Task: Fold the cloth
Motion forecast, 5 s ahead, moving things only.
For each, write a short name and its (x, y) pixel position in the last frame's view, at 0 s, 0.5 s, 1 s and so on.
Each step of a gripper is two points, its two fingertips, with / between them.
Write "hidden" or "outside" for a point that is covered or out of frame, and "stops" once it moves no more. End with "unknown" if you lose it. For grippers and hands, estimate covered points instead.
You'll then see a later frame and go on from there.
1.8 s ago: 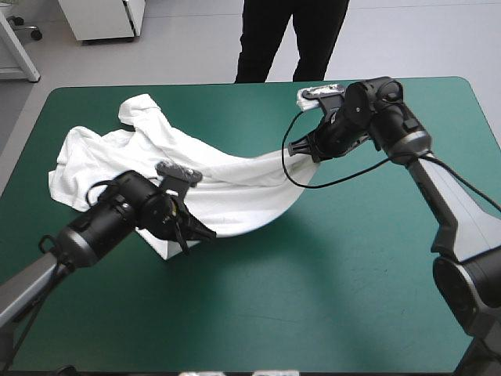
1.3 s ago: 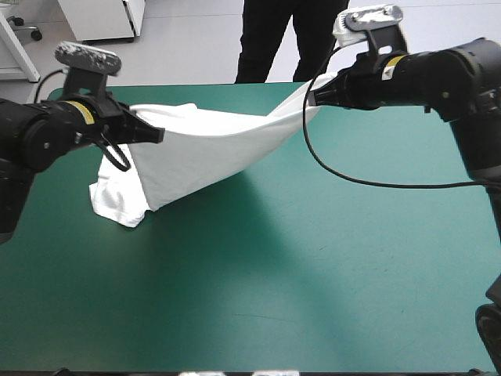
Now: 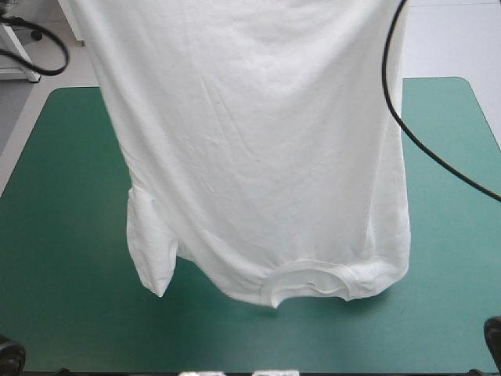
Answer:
white T-shirt: (254, 133) (254, 82) (248, 77) (254, 163) (251, 191) (256, 205) stops
left gripper: outside outside (141, 30)/(145, 30) (159, 239)/(162, 236) (146, 291)/(150, 288) (138, 311)/(146, 291) (131, 287)/(141, 255) (136, 268)/(145, 234) (150, 262)/(158, 228) (200, 303)/(218, 275) (209, 313)/(237, 303)
right gripper: outside outside (344, 25)/(341, 22) (345, 210)/(343, 206) (353, 255)/(351, 251) (359, 283)/(354, 263) (370, 267)/(365, 234) (380, 249)/(375, 212) (387, 239)/(383, 201) stops

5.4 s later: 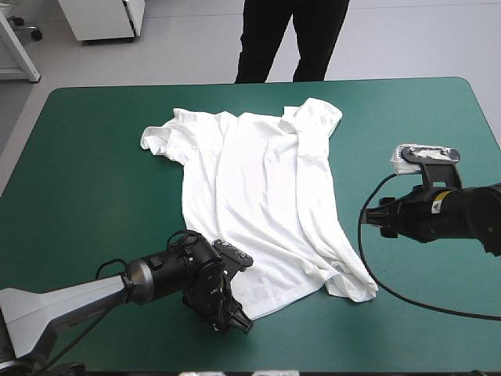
white T-shirt: (258, 208) (260, 208) (260, 208) (260, 208) (259, 206) (258, 203) (257, 161) (252, 114) (253, 104) (260, 127) (259, 105)
left gripper: (212, 325)/(233, 313) (217, 323)/(221, 320) (217, 323)/(221, 320) (217, 323)/(221, 320) (213, 310)/(217, 307) (206, 290)/(210, 287) (172, 180)/(174, 177) (120, 64)/(123, 60) (69, 0)/(74, 0) outside outside
right gripper: (387, 237)/(385, 200) (387, 239)/(384, 202) (376, 275)/(367, 244) (363, 286)/(355, 268) (359, 279)/(354, 269) (361, 262)/(359, 257) (353, 180)/(351, 176) (376, 82)/(374, 78) (422, 0)/(419, 0) outside outside

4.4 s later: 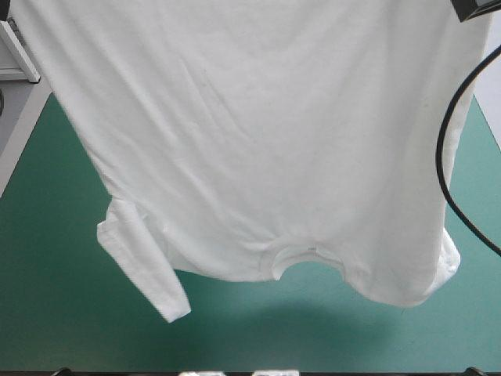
white T-shirt: (260, 133) (259, 111) (259, 89) (257, 84) (256, 142) (252, 194) (246, 220) (244, 228) stops
left gripper: outside outside outside (150, 38)/(153, 37) (159, 176)/(162, 173) (152, 295)/(155, 291) (140, 336)/(143, 332) (138, 325)/(141, 319) (141, 269)/(142, 255) (144, 213)/(144, 191) (151, 189)/(152, 168)
right gripper: outside outside outside (345, 44)/(343, 41) (343, 175)/(341, 171) (349, 269)/(347, 265) (344, 307)/(343, 302) (343, 309)/(341, 299) (348, 273)/(345, 253) (352, 236)/(349, 206) (354, 219)/(351, 185)

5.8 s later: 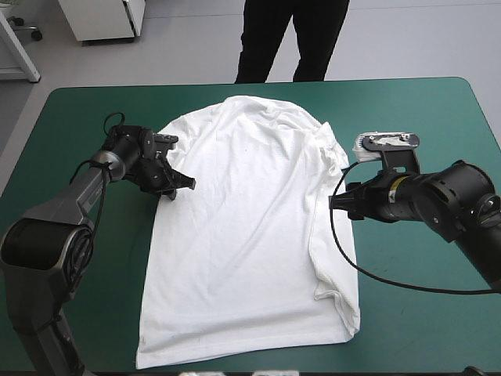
white T-shirt: (244, 231) (244, 231) (244, 231) (244, 231) (246, 230) (248, 195) (250, 155) (247, 127) (245, 107) (252, 96) (254, 120)
left gripper: (169, 199)/(174, 190) (170, 198)/(174, 195) (170, 198)/(174, 196) (170, 198)/(174, 196) (168, 198)/(172, 196) (151, 149)/(154, 146) (131, 90)/(134, 87) (114, 46)/(117, 43) (125, 18)/(129, 16) (148, 41)/(152, 39) (158, 116)/(161, 114)
right gripper: (355, 219)/(352, 185) (338, 180)/(335, 152) (331, 183)/(327, 165) (330, 187)/(327, 183) (337, 180)/(335, 178) (348, 138)/(346, 136) (359, 91)/(358, 88) (367, 55)/(365, 52) (356, 28)/(355, 25) (349, 50)/(348, 46) (343, 116)/(341, 112)

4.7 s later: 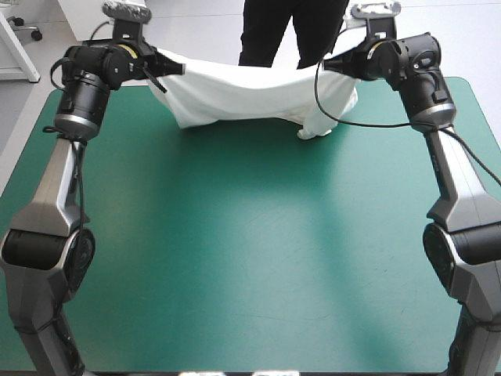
white T-shirt: (254, 94) (254, 132) (254, 170) (254, 194) (254, 194) (254, 194) (254, 194) (254, 194) (254, 194) (255, 194) (259, 194)
left gripper: (156, 56)/(159, 53) (159, 145)/(162, 142) (158, 218)/(162, 216) (151, 242)/(155, 235) (140, 221)/(143, 204) (129, 200)/(132, 173) (134, 208)/(140, 189) (140, 216)/(149, 206) (146, 217)/(150, 215) (144, 201)/(148, 199) (186, 202)/(190, 199)
right gripper: (348, 64)/(347, 60) (341, 140)/(338, 136) (341, 209)/(339, 205) (351, 239)/(350, 231) (357, 221)/(355, 203) (363, 204)/(360, 175) (364, 204)/(360, 174) (364, 204)/(361, 174) (364, 204)/(361, 175) (365, 206)/(362, 176) (369, 207)/(366, 177)

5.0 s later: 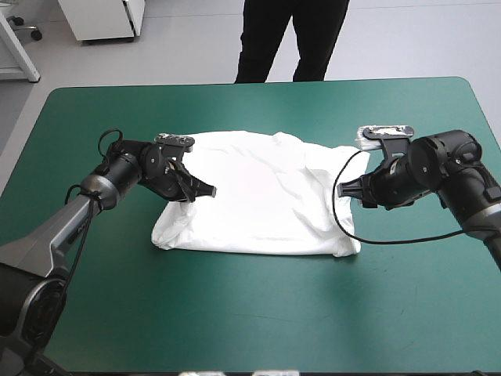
left gripper: (186, 201)/(189, 199) (197, 211)/(202, 204) (195, 208)/(205, 185) (167, 196)/(175, 171) (152, 195)/(159, 169) (150, 195)/(157, 169) (150, 196)/(157, 170) (148, 196)/(155, 170) (146, 197)/(154, 171) (146, 199)/(154, 172) (146, 201)/(154, 175)
right gripper: (369, 207)/(366, 177) (369, 207)/(366, 177) (369, 205)/(366, 175) (368, 193)/(366, 164) (362, 164)/(361, 141) (362, 155)/(364, 137) (361, 162)/(363, 154) (360, 160)/(361, 156) (324, 148)/(323, 144) (287, 157)/(293, 151) (268, 165)/(281, 157)

